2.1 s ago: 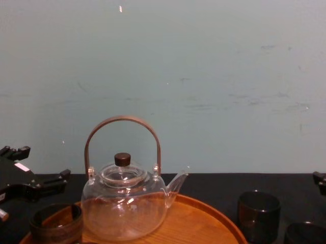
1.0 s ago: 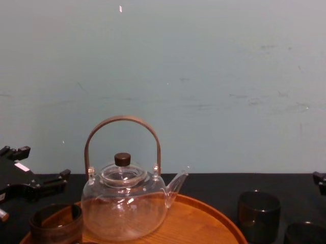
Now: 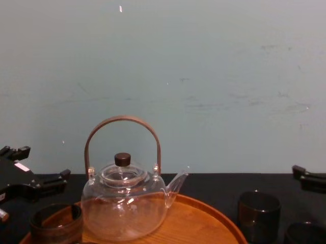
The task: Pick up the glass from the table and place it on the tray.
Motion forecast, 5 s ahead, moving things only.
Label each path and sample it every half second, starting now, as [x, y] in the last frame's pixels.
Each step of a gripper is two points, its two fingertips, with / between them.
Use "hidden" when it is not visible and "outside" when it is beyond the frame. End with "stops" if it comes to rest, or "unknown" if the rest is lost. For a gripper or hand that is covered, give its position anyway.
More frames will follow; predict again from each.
dark brown glass: [306, 235] [306, 235] [306, 235] [306, 235] [306, 235] [306, 235] [306, 235] [306, 235] [303, 234] [301, 233] [295, 229]
right gripper: [295, 171]/[325, 148] [272, 192]/[309, 166] [271, 223]/[311, 195] [289, 241]/[324, 215] outside outside outside outside outside [277, 243]/[307, 235] [270, 241]/[301, 229]

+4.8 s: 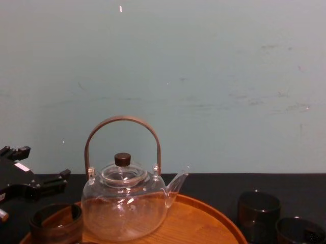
dark brown glass: [300, 232] [287, 225] [232, 211] [181, 216] [153, 226] [145, 235] [144, 238] [145, 239] [146, 240] [148, 239] [149, 239]
right gripper: [276, 243]/[306, 236] [261, 237]/[294, 217] [207, 221]/[238, 196] [156, 231]/[188, 203] [129, 242]/[160, 220] [121, 243]/[152, 237] [121, 243]/[153, 242] [122, 243]/[154, 243] [133, 243]/[167, 242] [161, 243]/[195, 237] [209, 243]/[245, 232]

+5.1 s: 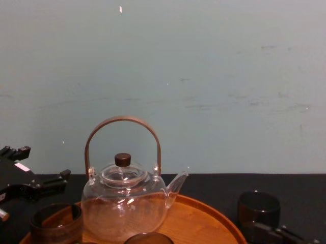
right gripper: [220, 243]/[256, 231] [262, 243]/[300, 230] [276, 239]/[314, 220] [263, 228]/[297, 211] [264, 222]/[297, 207] [253, 218]/[285, 203] [241, 215]/[272, 200] [233, 213]/[263, 199] stops

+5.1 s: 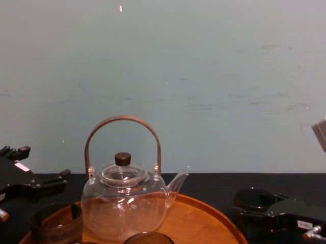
dark brown glass: [255, 213] [255, 213] [255, 213] [255, 213] [255, 213] [255, 213] [255, 213] [256, 213] [253, 211] [229, 209] [206, 206]
right gripper: [235, 212]/[262, 199] [235, 212]/[262, 199] [235, 212]/[262, 199] [235, 212]/[262, 199] [235, 212]/[262, 199] [235, 212]/[262, 199] [235, 212]/[262, 199] [235, 212]/[263, 199] [232, 211]/[259, 197] [209, 210]/[236, 193] [186, 209]/[213, 189]

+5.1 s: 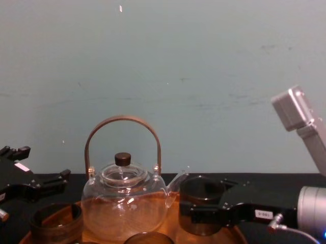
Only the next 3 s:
dark brown glass: [201, 205] [198, 212] [196, 218] [194, 221] stops
right gripper: [182, 208]/[209, 188] [179, 218]/[206, 195] [176, 227]/[202, 203] [189, 225]/[216, 200] [212, 215]/[240, 190] [235, 204]/[265, 181] [261, 201]/[293, 181]

